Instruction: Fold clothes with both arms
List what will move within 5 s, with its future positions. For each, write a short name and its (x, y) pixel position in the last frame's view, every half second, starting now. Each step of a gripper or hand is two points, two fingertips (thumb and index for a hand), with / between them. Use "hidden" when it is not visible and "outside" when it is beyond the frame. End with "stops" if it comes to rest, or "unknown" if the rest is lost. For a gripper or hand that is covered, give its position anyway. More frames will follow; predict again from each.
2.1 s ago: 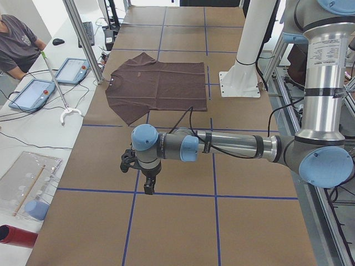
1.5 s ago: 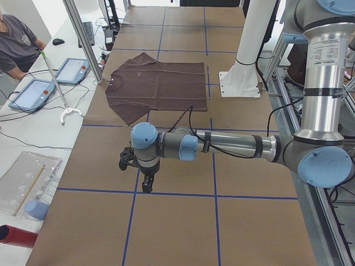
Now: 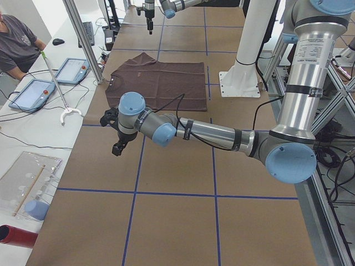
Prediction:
robot's left gripper: (119, 153)/(131, 139) (118, 152)/(130, 138) (117, 152)/(129, 138) (116, 152)/(129, 138) (116, 151)/(128, 137) (115, 150)/(127, 136) (114, 152)/(126, 138) (114, 152)/(126, 138) (112, 149)/(123, 135) (119, 131)/(126, 117) (121, 119)/(125, 106)
robot's right gripper: (151, 35)/(149, 31) (145, 48)/(145, 43) (144, 54)/(145, 48) (145, 55)/(146, 50) (145, 55)/(146, 53) (144, 54)/(144, 54) (137, 53)/(137, 53) (138, 64)/(138, 63) (140, 68)/(140, 63) (142, 57)/(143, 52) (147, 45)/(147, 41)

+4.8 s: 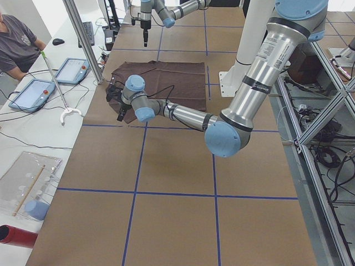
robot's left gripper: (120, 119)/(125, 107) (125, 122)/(127, 110) (127, 125)/(129, 113) (127, 124)/(129, 114) (127, 122)/(128, 116) (127, 115)/(127, 115) (126, 90)/(126, 90) (133, 86)/(133, 86) (133, 87)/(133, 83) (139, 89)/(140, 79) (150, 91)/(153, 80)
robot's right gripper: (146, 47)/(146, 43) (149, 47)/(148, 43) (149, 49)/(148, 44) (149, 49)/(148, 45) (149, 49)/(148, 45) (149, 49)/(149, 45) (149, 49)/(149, 45) (150, 50)/(149, 45) (150, 50)/(149, 45) (157, 54)/(157, 49) (177, 56)/(179, 52)

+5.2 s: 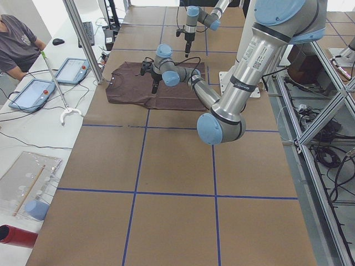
hand on the right: (43, 49)/(44, 52) (43, 49)/(44, 52) (43, 49)/(44, 52) (43, 49)/(44, 52) (43, 49)/(44, 52) (43, 49)/(44, 52) (43, 49)/(45, 52) (43, 48)/(45, 50) (44, 47)/(46, 48) (45, 46)/(48, 45) (46, 44)/(49, 43)
robot's left gripper: (153, 93)/(156, 82) (156, 95)/(158, 84) (156, 95)/(158, 84) (156, 96)/(158, 85) (156, 96)/(158, 85) (159, 99)/(160, 87) (186, 102)/(183, 90) (203, 107)/(198, 97) (205, 112)/(201, 103) (205, 112)/(201, 105) (203, 110)/(202, 107)
robot's right gripper: (188, 58)/(189, 54) (202, 66)/(204, 61) (203, 67)/(204, 62) (203, 66)/(204, 63) (203, 65)/(203, 64) (203, 63)/(203, 63) (201, 60)/(201, 60) stops

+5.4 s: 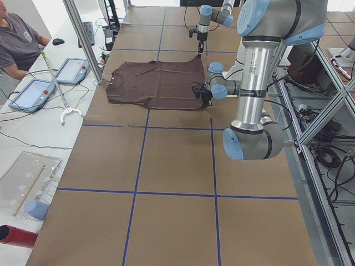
brown T-shirt: (158, 85) (161, 83) (164, 82) (170, 82) (178, 83) (174, 85) (169, 85) (163, 86) stops
hand on the left: (28, 73)/(29, 76) (33, 66)/(35, 70) (38, 60)/(40, 63) (40, 57)/(43, 61) (39, 59)/(42, 62) (33, 65)/(34, 68) stops
robot's left gripper: (203, 107)/(203, 107) (205, 91)/(205, 91) (212, 70)/(212, 70) (221, 60)/(221, 60) (221, 71)/(221, 71) (204, 80)/(205, 79) (183, 88)/(183, 88) (165, 94)/(165, 93) (152, 100)/(152, 100) (147, 100)/(147, 99) (145, 101)/(145, 101)
robot's right gripper: (199, 58)/(199, 58) (200, 55)/(200, 55) (203, 51)/(203, 51) (211, 42)/(211, 42) (213, 35)/(213, 35) (196, 41)/(196, 41) (170, 45)/(170, 45) (155, 51)/(155, 50) (149, 52)/(149, 52) (144, 54)/(144, 54) (143, 56)/(143, 56)

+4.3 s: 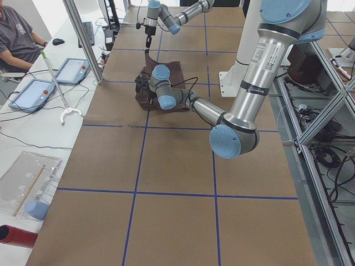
brown T-shirt: (161, 86) (161, 86) (161, 87) (161, 88) (161, 88) (161, 89) (161, 89) (162, 88) (166, 86) (176, 81) (186, 76)
robot's left gripper: (149, 101)/(149, 101) (146, 100)/(146, 99) (145, 101)/(145, 100) (143, 102)/(146, 90) (142, 96)/(144, 83) (142, 95)/(144, 82) stops
robot's right gripper: (147, 53)/(147, 53) (143, 55)/(143, 55) (143, 56)/(143, 56) (147, 54)/(148, 51) (162, 56)/(164, 53) (170, 63)/(172, 59) (174, 65)/(175, 62) (175, 66)/(176, 65) (183, 63)/(183, 63) (209, 57)/(209, 57) (214, 55)/(213, 54)

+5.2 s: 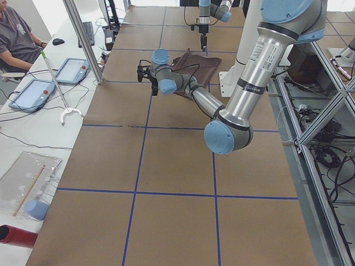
brown T-shirt: (190, 74) (190, 74) (189, 74) (189, 74) (189, 74) (185, 78) (177, 81) (168, 83) (162, 85) stops
hand on the left: (35, 65)/(34, 69) (35, 65)/(34, 69) (35, 65)/(34, 69) (35, 65)/(34, 69) (35, 65)/(34, 69) (35, 65)/(34, 69) (31, 66)/(31, 70) (27, 67)/(28, 71) (24, 68)/(26, 72) (27, 67)/(28, 72) (29, 66)/(30, 71)
hand on the right: (44, 45)/(48, 44) (46, 43)/(51, 38) (47, 42)/(53, 36) (46, 43)/(51, 39) (45, 44)/(49, 42) (45, 44)/(49, 42) (45, 45)/(49, 42) (45, 45)/(49, 42) (45, 46)/(48, 44) (42, 49)/(45, 49) (40, 53)/(42, 54)
robot's left gripper: (153, 94)/(153, 81) (185, 95)/(179, 85) (197, 101)/(190, 92) (197, 102)/(191, 95) (194, 99)/(193, 98) (183, 99)/(183, 99) (154, 99)/(154, 99) (134, 91)/(134, 91) (128, 90)/(128, 90) (127, 92)/(126, 82) (139, 92)/(138, 80)
robot's right gripper: (205, 52)/(203, 50) (187, 43)/(187, 42) (184, 43)/(184, 42) (184, 42)/(184, 41) (184, 42)/(184, 41) (183, 42)/(183, 41) (183, 42)/(183, 41) (183, 42)/(183, 41) (183, 43)/(183, 42) (182, 44)/(183, 43) (182, 53)/(183, 49)

